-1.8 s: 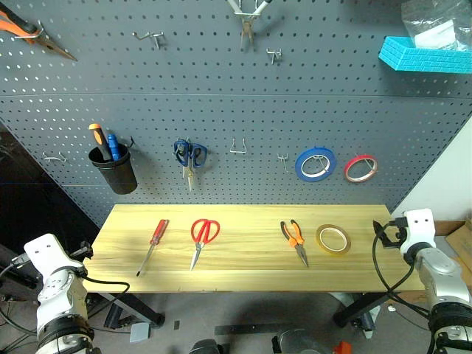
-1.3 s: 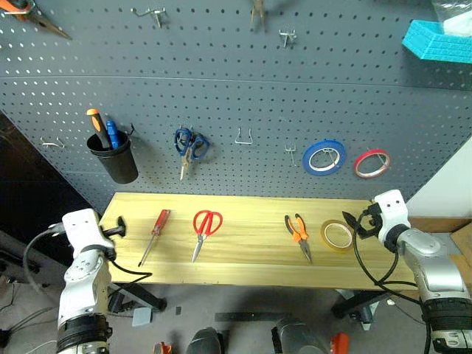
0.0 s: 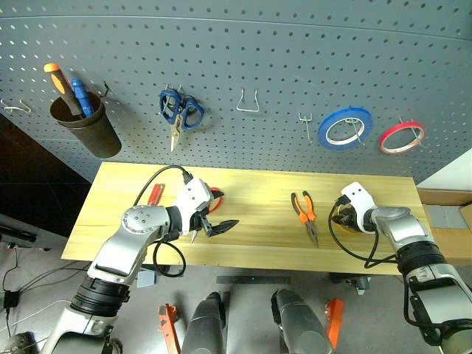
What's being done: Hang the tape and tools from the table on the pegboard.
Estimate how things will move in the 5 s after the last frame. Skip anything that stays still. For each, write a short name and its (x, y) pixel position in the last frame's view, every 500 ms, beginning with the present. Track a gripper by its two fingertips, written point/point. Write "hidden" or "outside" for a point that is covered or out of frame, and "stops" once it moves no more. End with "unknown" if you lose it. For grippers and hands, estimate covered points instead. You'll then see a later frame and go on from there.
yellow tape roll: (348, 217) (347, 205) (330, 183) (311, 145) (305, 135) (301, 133) (297, 132) (295, 131) stops
orange and black pliers: (306, 217) (307, 217) (304, 216) (304, 216) (304, 216) (304, 216) (302, 216) (301, 214) (300, 212) (288, 209) (262, 170)
left gripper: (225, 193)/(239, 221) (222, 184)/(238, 211) (219, 176)/(237, 201) (220, 165)/(240, 191) (215, 171)/(233, 199) (209, 181)/(223, 210) (206, 187)/(218, 217) (207, 187)/(219, 217) (208, 187)/(221, 216) (191, 190)/(209, 214) (171, 184)/(193, 203)
right gripper: (333, 218)/(353, 212) (341, 216)/(351, 211) (316, 206)/(322, 199) (297, 171)/(303, 162) (292, 177)/(306, 169) (289, 195)/(314, 188) (289, 213)/(317, 207) (292, 214)/(313, 211) (294, 212)/(309, 210) (284, 216)/(296, 212) (257, 182)/(272, 176)

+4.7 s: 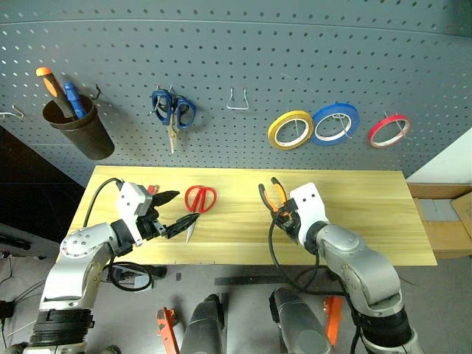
yellow tape roll: (291, 130) (294, 130) (302, 134) (304, 136) (304, 136) (305, 136) (305, 136) (310, 136) (308, 136) (306, 135) (304, 135)
orange and black pliers: (280, 207) (249, 145) (233, 100) (227, 55) (240, 56) (249, 80) (251, 96) (260, 98) (258, 96) (256, 96) (253, 96)
red-handled scissors: (198, 209) (199, 209) (204, 209) (206, 209) (206, 209) (206, 209) (207, 209) (210, 208) (209, 208) stops
red-handled screwdriver: (144, 211) (146, 211) (152, 210) (153, 209) (154, 209) (155, 209) (156, 209) (160, 206) (159, 207) (158, 208) (155, 209)
left gripper: (180, 192)/(200, 214) (164, 178)/(189, 196) (161, 161)/(189, 179) (165, 150)/(194, 169) (170, 144)/(198, 163) (171, 142)/(200, 161) (172, 145)/(200, 164) (175, 148)/(202, 166) (173, 165)/(203, 179) (170, 201)/(201, 207) (178, 217)/(204, 220)
right gripper: (277, 218)/(289, 213) (244, 159)/(260, 151) (226, 116)/(244, 109) (218, 72)/(241, 67) (231, 71)/(252, 67) (242, 92)/(260, 88) (238, 97)/(267, 90) (237, 93)/(280, 86) (255, 92)/(295, 85) (259, 189)/(283, 166) (249, 218)/(268, 189)

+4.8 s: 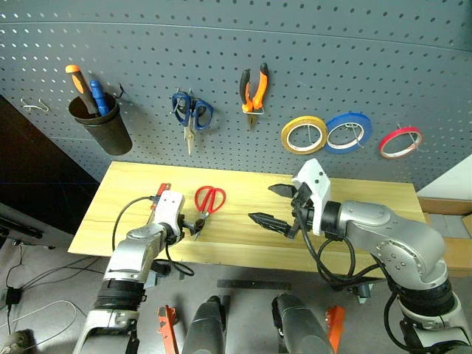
yellow tape roll: (304, 135) (303, 135) (302, 134) (304, 134) (305, 134) (305, 134) (303, 134) (302, 134) (302, 130) (301, 126) (299, 125)
orange and black pliers: (254, 96) (253, 95) (251, 95) (253, 95) (254, 95) (254, 95) (253, 95) (251, 94) (249, 90) (247, 85) (243, 83)
red-handled scissors: (206, 209) (206, 208) (205, 208) (201, 198) (194, 171) (185, 135) (182, 131) (180, 124) (178, 120) (176, 116) (171, 116)
red-handled screwdriver: (156, 209) (155, 209) (154, 209) (156, 209) (156, 209) hidden hidden hidden hidden (147, 206) (144, 207)
left gripper: (176, 218)/(204, 221) (181, 217)/(204, 219) (187, 217)/(204, 217) (190, 205)/(201, 208) (183, 179)/(195, 185) (172, 147)/(188, 154) (173, 144)/(194, 154) (167, 145)/(197, 159) (151, 170)/(180, 178) (135, 196)/(163, 198) (137, 198)/(153, 198)
right gripper: (249, 215)/(268, 187) (251, 222)/(268, 192) (253, 230)/(267, 198) (266, 204)/(284, 168) (277, 188)/(294, 150) (283, 181)/(299, 142) (274, 171)/(291, 130) (260, 162)/(281, 120) (245, 174)/(265, 141) (229, 186)/(250, 161) (224, 189)/(245, 164)

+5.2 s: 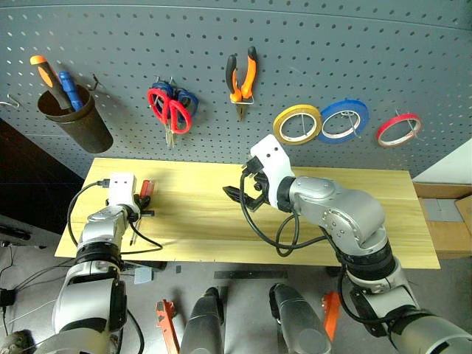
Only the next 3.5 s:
yellow tape roll: (297, 125) (297, 125) (301, 128) hidden (302, 133) (302, 135) (288, 141) (282, 153)
orange and black pliers: (241, 83) (241, 83) (249, 88) (253, 93) (251, 94) (251, 96) (238, 106) (236, 123)
red-handled scissors: (170, 117) (172, 117) (180, 118) (184, 120) (183, 121) (184, 122) (178, 131) (183, 146)
red-handled screwdriver: (142, 208) (125, 174) (89, 116) (34, 26) (66, 55) (98, 96) (102, 117) (116, 133)
left gripper: (139, 197)/(149, 197) (121, 166)/(134, 166) (79, 109)/(97, 109) (17, 10)/(43, 9) (51, 38)/(72, 38) (24, 9)/(79, 11) (157, 111)/(195, 126) (155, 199)/(190, 202)
right gripper: (223, 188)/(243, 164) (225, 181)/(247, 146) (220, 168)/(237, 121) (216, 154)/(234, 107) (203, 147)/(222, 100) (202, 144)/(221, 97) (247, 163)/(272, 127) (285, 198)/(312, 179)

